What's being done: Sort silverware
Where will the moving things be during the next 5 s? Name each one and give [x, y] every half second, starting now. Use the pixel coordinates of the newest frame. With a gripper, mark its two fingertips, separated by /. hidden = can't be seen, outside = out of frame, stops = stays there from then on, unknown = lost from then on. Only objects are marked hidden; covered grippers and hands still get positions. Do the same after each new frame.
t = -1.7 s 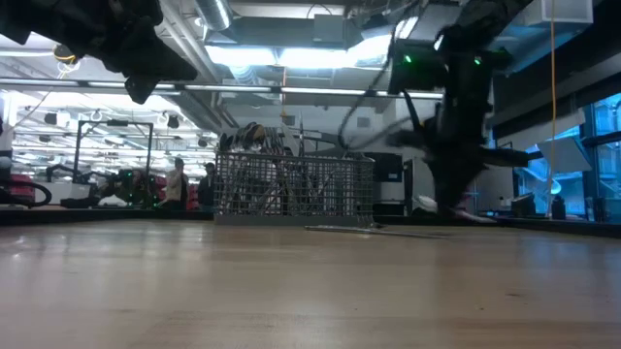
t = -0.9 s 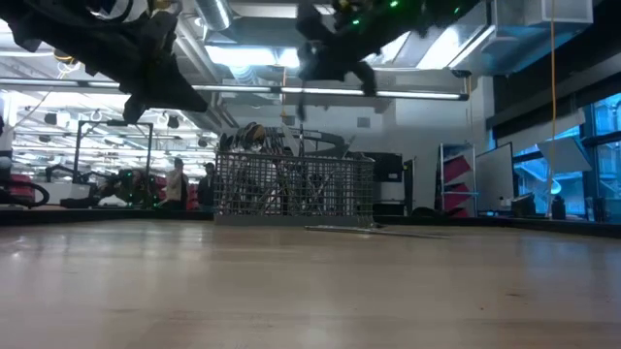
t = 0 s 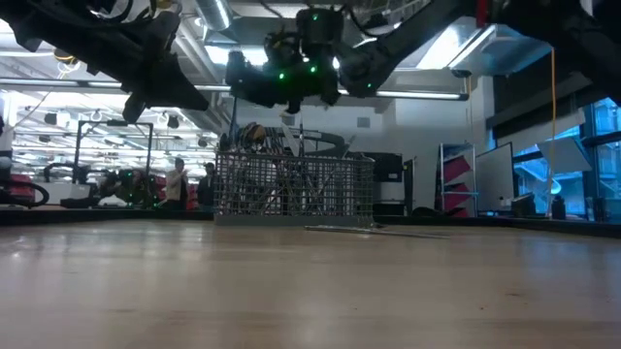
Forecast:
metal spoon: [234, 111] [230, 134] [226, 158] [225, 175] stops
robot's left gripper: [209, 105]/[209, 105] [209, 105]/[209, 105] [209, 105]/[209, 105] [208, 103]/[208, 103] [182, 46]/[182, 46] outside outside outside outside outside outside
robot's right gripper: [235, 92]/[236, 93] [228, 121]/[229, 121] [225, 124]/[231, 125] [225, 115]/[234, 117] [230, 72]/[239, 76] [258, 33]/[264, 39] outside outside outside outside outside

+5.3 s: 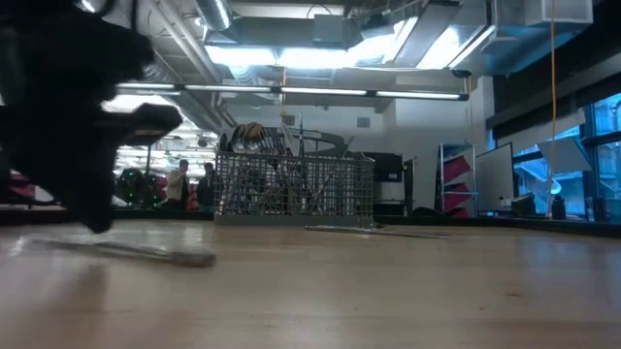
silver table knife: [122, 251] [125, 250] [128, 248] [128, 248] [128, 248] [130, 248] [131, 247] [143, 247] [142, 248] [142, 249] [160, 251]
robot's left gripper: [108, 226]/[108, 226] [152, 215]/[151, 215] [103, 223]/[87, 223] [128, 225]/[98, 225] [108, 235]/[77, 238] [119, 239]/[90, 242] [115, 248]/[101, 251] [111, 248]/[111, 248] [110, 248]/[110, 248] [117, 244]/[113, 244] [132, 242]/[104, 243]
robot's right gripper: outside outside outside outside/[332, 10] [281, 101]/[287, 121] [233, 170]/[246, 186] [213, 220]/[231, 228] [216, 228]/[233, 230] [226, 264]/[241, 260] [234, 279]/[241, 277] [233, 276]/[235, 276]

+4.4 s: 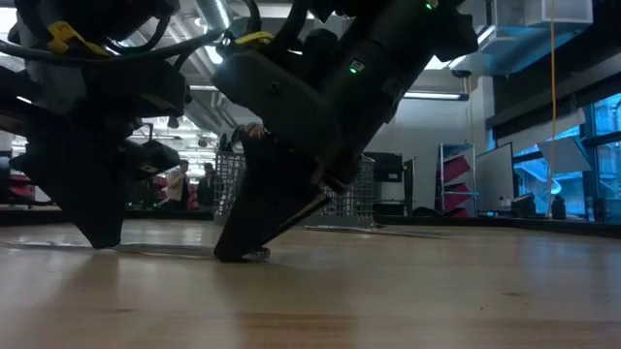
silver table knife: [138, 249] [157, 251] [175, 252] [194, 254] [193, 252] [192, 249] [179, 250] [162, 253] stops
robot's left gripper: [116, 245]/[113, 245] [131, 242]/[105, 243] [145, 254]/[118, 260] [174, 248]/[161, 253] [159, 255]/[158, 255] [150, 258]/[149, 259] [173, 232]/[167, 233] [171, 229]/[149, 232] [166, 212]/[140, 211] [173, 210]/[148, 209] [172, 210]/[148, 210]
robot's right gripper: [232, 275]/[241, 272] [233, 277]/[236, 276] [235, 277]/[236, 277] [231, 276]/[233, 276] [205, 251]/[207, 251] [260, 246]/[261, 245] [267, 242]/[268, 242] [270, 242]/[271, 242] [296, 229]/[296, 229] [296, 249]/[296, 248] [295, 249]/[295, 249]

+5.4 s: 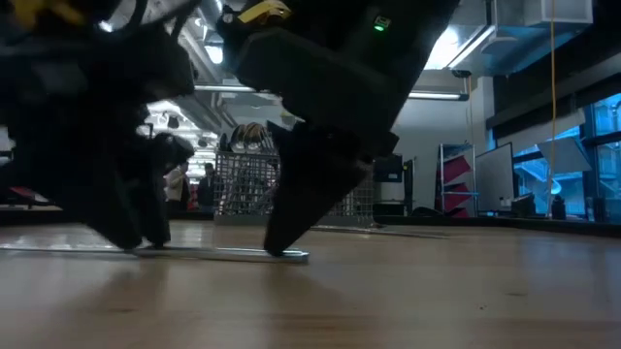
silver table knife: [150, 252] [142, 252] [145, 251] [148, 249] [168, 246] [192, 241] [200, 231] [238, 181] [282, 122] [322, 81] [324, 84]
robot's left gripper: [165, 236]/[141, 238] [146, 264]/[123, 269] [126, 275]/[121, 276] [168, 265]/[164, 265] [207, 247]/[205, 247] [218, 243]/[217, 242] [222, 239]/[222, 235] [247, 214]/[249, 208] [308, 135]/[310, 126] [337, 90]/[338, 84] [338, 92]/[338, 87]
robot's right gripper: [279, 251]/[279, 251] [263, 268]/[264, 268] [245, 239]/[246, 238] [264, 219]/[265, 219] [340, 143]/[340, 143] [362, 96]/[362, 96] [370, 94]/[370, 94] [393, 93]/[393, 93] [401, 37]/[401, 37] outside outside

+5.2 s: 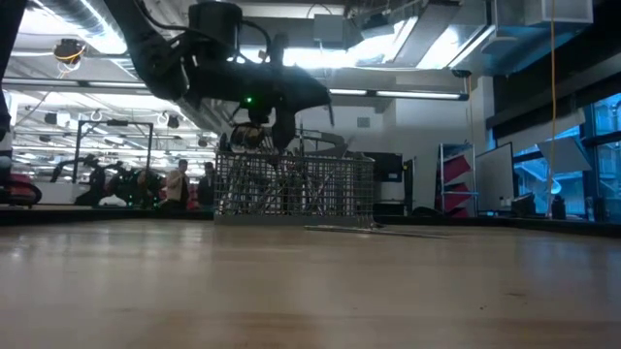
silver table knife: [325, 85] [321, 106] [326, 104] [324, 104] [323, 105] [328, 98] [330, 95] [330, 98] [327, 109] [322, 117] [318, 116]
robot's left gripper: [331, 96]/[330, 91] [322, 116]/[321, 112] [322, 112]/[321, 108] [317, 113]/[317, 110] [318, 113]/[317, 109] [321, 108]/[320, 104] [324, 107]/[323, 104] [325, 107]/[324, 103] [326, 117]/[324, 115] [320, 128]/[319, 126] [318, 130]/[316, 127]
robot's right gripper: outside outside outside [416, 77]/[416, 78] [438, 106]/[438, 106] [452, 177]/[453, 177] [455, 182]/[455, 182] stops

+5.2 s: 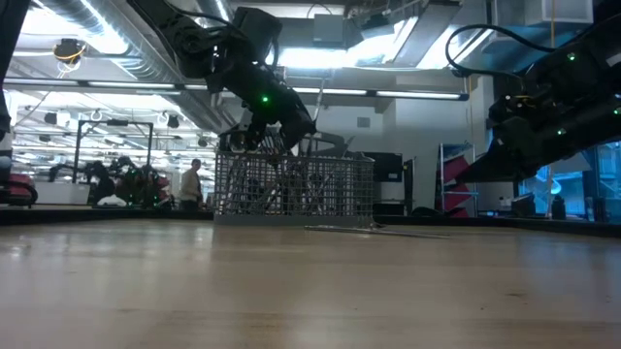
silver table knife: [317, 115] [313, 118] [320, 136] [333, 165] [338, 169] stops
robot's left gripper: [314, 128]/[312, 126] [312, 122]/[310, 119] [315, 128]/[313, 126] [318, 132]/[310, 127] [329, 74]/[322, 59] outside outside outside outside outside outside

